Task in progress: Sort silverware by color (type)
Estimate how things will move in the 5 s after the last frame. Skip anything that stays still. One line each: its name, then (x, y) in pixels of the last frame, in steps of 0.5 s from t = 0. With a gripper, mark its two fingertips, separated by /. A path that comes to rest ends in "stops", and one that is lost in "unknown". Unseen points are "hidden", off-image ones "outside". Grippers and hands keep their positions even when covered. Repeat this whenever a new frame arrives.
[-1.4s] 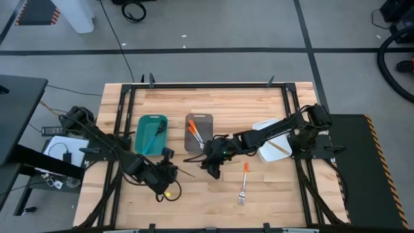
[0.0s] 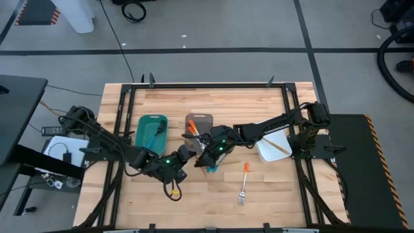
gold fork: (197, 161) hidden hidden hidden hidden (241, 134) (259, 138) (271, 141) stops
robot's left gripper: (196, 153)/(196, 153) (196, 152)/(196, 152) (197, 155)/(195, 158) (194, 162)/(192, 167) (188, 168)/(185, 174) (183, 163)/(180, 169) (175, 158)/(173, 165) (171, 158)/(170, 164) stops
robot's right gripper: (194, 167)/(196, 163) (195, 165)/(196, 164) (198, 163)/(198, 163) (202, 163)/(203, 162) (213, 155)/(214, 154) (237, 146)/(237, 145) (264, 143)/(264, 142) (278, 144)/(279, 143) stops

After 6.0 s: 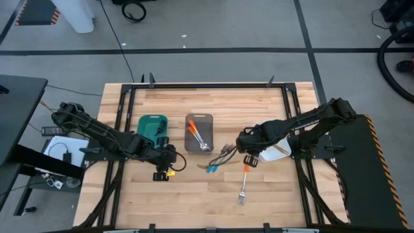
robot's right gripper: (250, 150)/(251, 148) (247, 159)/(248, 154) (242, 173)/(242, 166) (246, 185)/(242, 179) (245, 186)/(241, 181) (245, 187)/(240, 181) (245, 188)/(240, 183) stops

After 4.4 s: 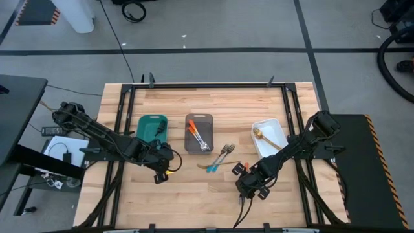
orange-handled fork: (244, 184) (243, 184) (241, 179) (236, 173) (228, 168) (222, 164) (217, 158) (214, 155) (214, 153) (213, 151) (213, 148)
robot's left gripper: (168, 161)/(170, 167) (168, 161)/(170, 167) (172, 164)/(173, 170) (185, 164)/(185, 171) (200, 165)/(200, 171) (211, 153)/(212, 158) (214, 144)/(216, 148) (217, 145)/(220, 150) (219, 146)/(220, 148) (220, 146)/(220, 146) (222, 145)/(222, 145)
robot's right gripper: (245, 187)/(242, 183) (245, 186)/(242, 184) (241, 182)/(241, 182) (235, 175)/(235, 175) (228, 170)/(228, 170) (221, 165)/(221, 165) (216, 158)/(216, 158) (213, 157)/(213, 157) (213, 154)/(212, 154) (213, 155)/(211, 154) (215, 165)/(213, 163)

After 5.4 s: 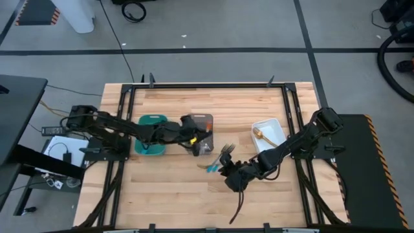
orange-handled fork: (206, 138) (202, 130) (199, 128) (198, 129) (199, 131) (200, 132) (200, 133) (198, 132) (199, 134) stops
robot's left gripper: (212, 133)/(212, 134) (206, 123)/(206, 123) (204, 121)/(204, 121) (201, 123)/(201, 123) (203, 124)/(204, 124) (205, 127)/(206, 128) (203, 128)/(207, 130) (196, 130)/(200, 132) (201, 129)/(205, 132) (203, 140)/(205, 146) (193, 156)/(193, 163)
robot's right gripper: (220, 173)/(218, 170) (230, 170)/(229, 166) (230, 165)/(231, 161) (225, 166)/(226, 163) (224, 168)/(225, 164) (224, 167)/(225, 164) (224, 168)/(225, 165) (224, 170)/(225, 167) (224, 170)/(224, 167) (226, 173)/(226, 170) (226, 174)/(226, 171)

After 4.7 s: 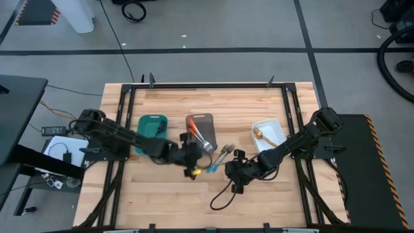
gold fork: (219, 164) (219, 164) (219, 164) (219, 164) (219, 164) (219, 164) (219, 164) (220, 163) (224, 162) (228, 161) (229, 161)
robot's left gripper: (200, 149)/(201, 156) (189, 161)/(189, 167) (179, 161)/(178, 167) (174, 163)/(174, 169) (175, 162)/(175, 169) (182, 162)/(181, 169) (184, 159)/(183, 166) (184, 156)/(184, 163) stops
robot's right gripper: (226, 174)/(226, 171) (225, 174)/(226, 171) (220, 172)/(220, 169) (214, 169)/(214, 166) (214, 166)/(214, 163) (216, 166)/(216, 164) (218, 165)/(218, 164) (219, 164)/(219, 164) (221, 163)/(221, 162) (226, 162)/(226, 162) (228, 162)/(228, 162)

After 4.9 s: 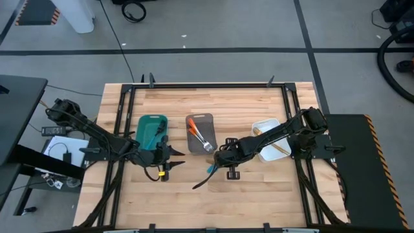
gold fork: (229, 161) (227, 161) (228, 161) (228, 161) (229, 161) (235, 160) (243, 159) (251, 158) (260, 155) (265, 151) (269, 148)
robot's right gripper: (227, 162)/(227, 162) (226, 162)/(226, 162) (227, 165)/(228, 161) (228, 163)/(228, 160) (229, 164)/(229, 164) (236, 163)/(236, 162) (240, 163)/(240, 163) (250, 160)/(250, 160) (259, 157)/(259, 157) (261, 151)/(261, 150) (264, 144)/(264, 144)

